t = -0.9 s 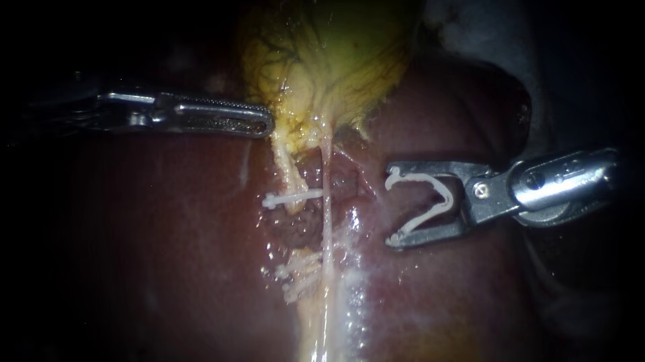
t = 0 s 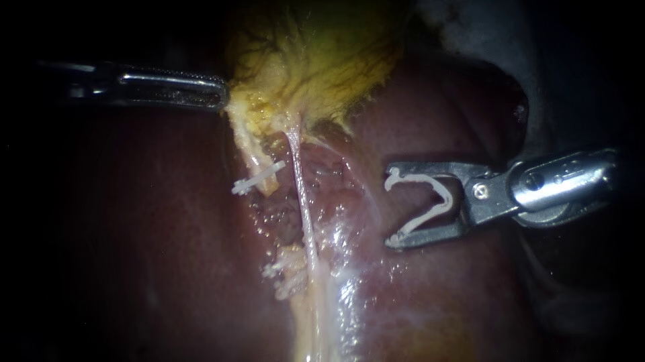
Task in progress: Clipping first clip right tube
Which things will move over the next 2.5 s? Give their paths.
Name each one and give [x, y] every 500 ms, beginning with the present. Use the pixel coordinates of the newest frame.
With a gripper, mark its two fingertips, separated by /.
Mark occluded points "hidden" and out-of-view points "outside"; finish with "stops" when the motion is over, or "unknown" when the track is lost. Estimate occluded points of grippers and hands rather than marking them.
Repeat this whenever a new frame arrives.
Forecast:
white surgical clip: [419, 207] [386, 221] [353, 234] [319, 247] [303, 267] [297, 288]
thin pink tube: [304, 204] [304, 204] [304, 204] [304, 204] [302, 206] [298, 217]
right gripper: [387, 167]/[387, 244] [357, 186]/[356, 255] [328, 206]/[325, 266] [298, 225]/[293, 277] [275, 247]/[280, 301] [265, 270]/[277, 323]

